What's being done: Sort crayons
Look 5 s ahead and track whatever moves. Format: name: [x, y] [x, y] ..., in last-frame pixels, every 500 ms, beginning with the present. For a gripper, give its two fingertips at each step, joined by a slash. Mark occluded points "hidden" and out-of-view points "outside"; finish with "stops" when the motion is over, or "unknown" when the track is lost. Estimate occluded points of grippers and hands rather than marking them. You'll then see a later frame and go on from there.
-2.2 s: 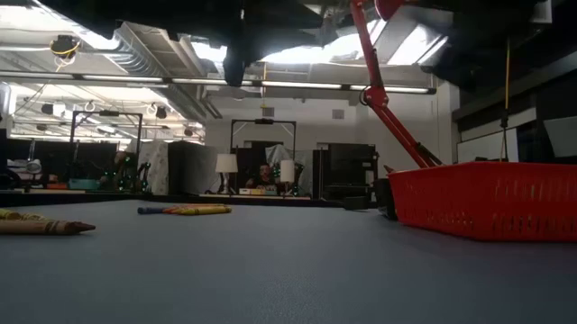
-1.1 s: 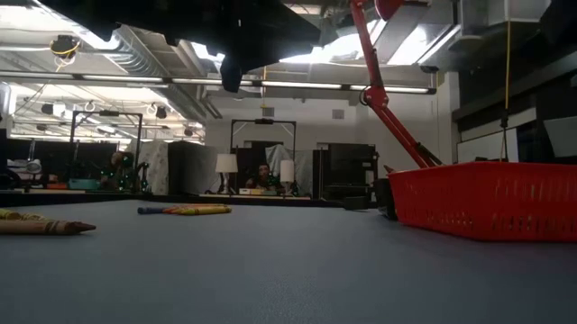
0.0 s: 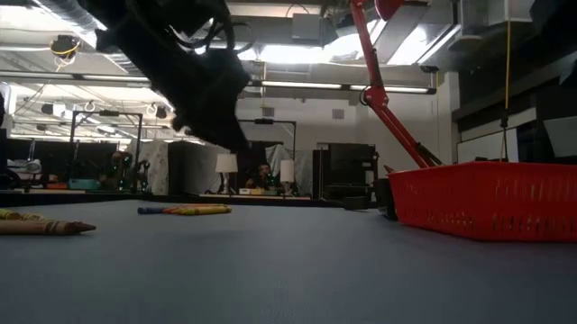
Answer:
purple crayon: [160, 211] [160, 211] [160, 211] [160, 211] [162, 210] [195, 186] [247, 146] [279, 43] [279, 23] stops
orange crayon: [188, 211] [188, 211] [188, 211] [188, 211] [200, 212] [226, 215] [253, 218] [268, 219] stops
yellow crayon: [199, 211] [199, 211] [199, 211] [199, 211] [214, 213] [248, 216] [282, 220] [300, 221] [307, 221] stops
yellow-green crayon: [206, 211] [206, 211] [206, 211] [206, 211] [227, 213] [271, 217] [315, 221] [340, 224] [351, 224] stops
red-orange crayon: [198, 208] [198, 208] [198, 208] [198, 208] [204, 210] [228, 214] [260, 217] [278, 218] [296, 218] stops
crayon box: hidden hidden hidden hidden hidden hidden hidden [433, 2] [347, 2] [316, 2] [311, 2]
robot's left gripper: [244, 154]/[250, 153] [167, 178]/[171, 179] [154, 202]/[158, 203] [145, 217]/[149, 218] [143, 220]/[144, 220] [172, 211]/[172, 211] [236, 154]/[237, 153] [271, 57]/[271, 56] [272, 37]/[272, 35] stops
robot's right gripper: outside outside outside outside outside [545, 63]/[538, 72] [498, 42]/[488, 67] outside/[405, 5] outside/[324, 11] [281, 2]/[282, 23] [278, 5]/[281, 26]

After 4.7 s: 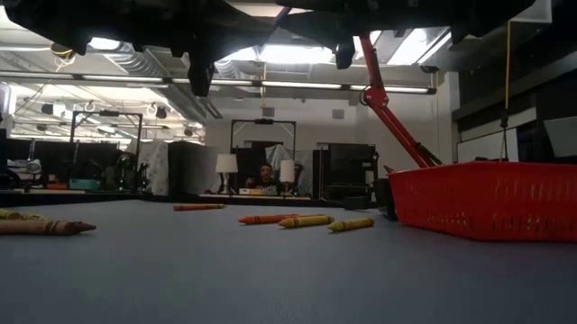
crayon box: [311, 2] [311, 3] [311, 5] [311, 7] [336, 7] [361, 7] [482, 22] hidden hidden hidden hidden
robot's left gripper: [272, 36]/[272, 35] [272, 37]/[272, 36] [272, 37]/[272, 36] [271, 38]/[271, 37] [271, 41]/[272, 34] [268, 60]/[269, 47] [266, 68]/[267, 55] [266, 69]/[267, 56] [265, 70]/[266, 57] [258, 94]/[260, 84] [266, 174]/[268, 169]
robot's right gripper: outside/[280, 21] [279, 7]/[282, 27] [279, 9]/[282, 25] [280, 15]/[281, 19] [279, 13]/[280, 17] [333, 19]/[333, 24] [572, 79]/[568, 85] outside outside outside [539, 76]/[526, 94]

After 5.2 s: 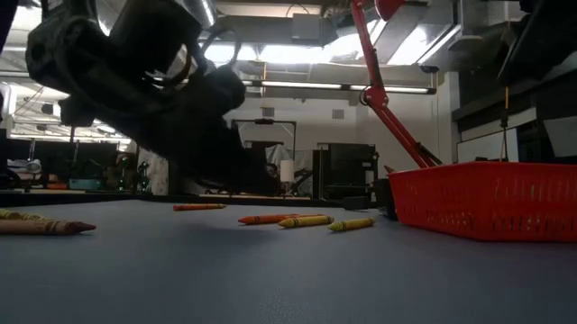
orange crayon: [269, 220] [269, 220] [267, 220] [256, 221] [256, 221] [266, 221] [317, 126] [324, 50] [321, 31] hidden [348, 15]
yellow crayon: [306, 221] [306, 221] [306, 221] [306, 221] [306, 221] [343, 225] stops
yellow-green crayon: [351, 224] [351, 224] [351, 224] [351, 224] [351, 224] [360, 226] [368, 226] stops
red-orange crayon: [296, 218] [296, 218] [296, 218] [296, 218] [300, 219] [336, 221] stops
crayon box: hidden hidden hidden hidden hidden hidden [482, 31] [408, 15] [369, 12] [364, 7] [359, 4]
robot's left gripper: [277, 194]/[280, 192] [270, 212]/[275, 214] [267, 219]/[271, 221] [263, 223]/[266, 225] [254, 234]/[255, 236] [263, 225]/[263, 225] [312, 131]/[313, 130] [345, 29]/[345, 28] [359, 4]/[359, 2] [349, 25]/[349, 24] [345, 29]/[346, 27]
robot's right gripper: [519, 68]/[507, 86] [516, 73]/[504, 91] [515, 77]/[503, 93] [515, 77]/[503, 93] [515, 77]/[503, 93] [500, 78]/[491, 92] [459, 53]/[455, 69] [358, 38]/[360, 53] [346, 23]/[342, 45] [351, 19]/[344, 42] [350, 20]/[344, 40]

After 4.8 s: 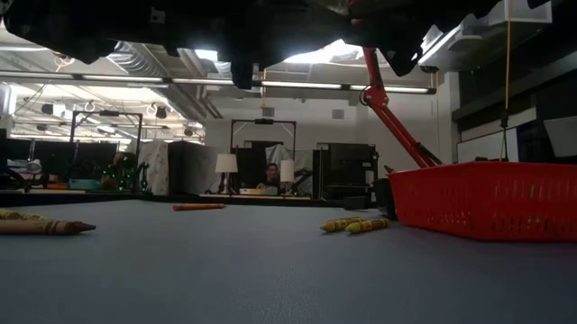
crayon box: [359, 5] [359, 3] [418, 19] [478, 36] hidden hidden hidden hidden hidden hidden hidden
robot's left gripper: [345, 29]/[346, 27] [345, 28]/[346, 27] [346, 29]/[350, 20] [342, 35]/[347, 21] [340, 50]/[345, 37] [340, 51]/[346, 38] [331, 93]/[336, 83] [327, 116]/[333, 108] [363, 199]/[374, 199] [333, 225]/[343, 229] [327, 223]/[337, 227]
robot's right gripper: [350, 18]/[344, 41] [348, 28]/[347, 34] [352, 31]/[351, 34] [490, 22]/[486, 29] outside outside outside outside outside outside outside

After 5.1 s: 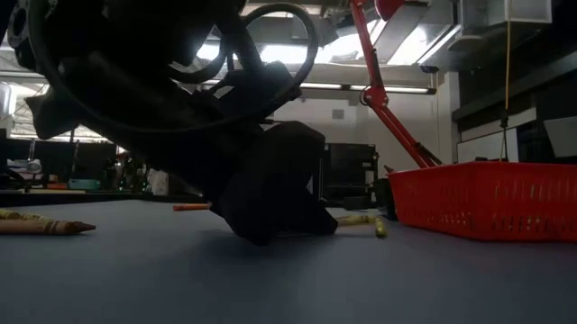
yellow crayon: [332, 222] [325, 229] [344, 165] [369, 97] [368, 98] hidden hidden hidden hidden hidden hidden
robot's left gripper: [322, 226]/[333, 231] [320, 238]/[325, 241] [345, 176]/[346, 176] [369, 92]/[370, 91] [363, 100]/[364, 98] [425, 113]/[428, 110] [431, 137]/[441, 129] [393, 138]/[401, 134] [354, 180]/[362, 178] [329, 224]/[339, 226] [327, 235]/[330, 236]
robot's right gripper: outside outside outside outside outside outside outside outside outside outside outside/[566, 87]

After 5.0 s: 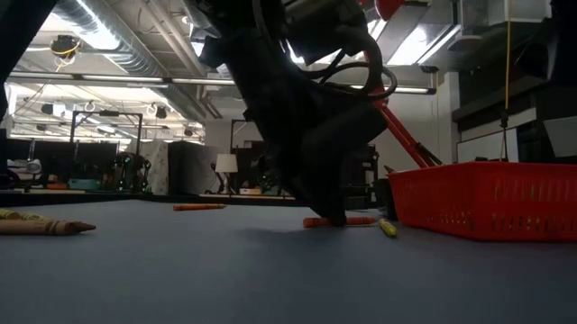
red-orange crayon: [340, 221] [340, 150] [341, 94] hidden hidden hidden hidden hidden hidden hidden hidden
crayon box: hidden hidden [485, 27] [455, 2] hidden hidden hidden hidden hidden hidden hidden
robot's left gripper: [327, 235]/[330, 236] [325, 188]/[325, 188] [357, 74]/[358, 73] outside outside outside outside outside [287, 79]/[287, 61] [60, 127]/[40, 118] outside
robot's right gripper: outside/[566, 87] [521, 63]/[507, 86] [459, 25]/[454, 50] outside/[434, 5] outside outside outside outside outside outside outside

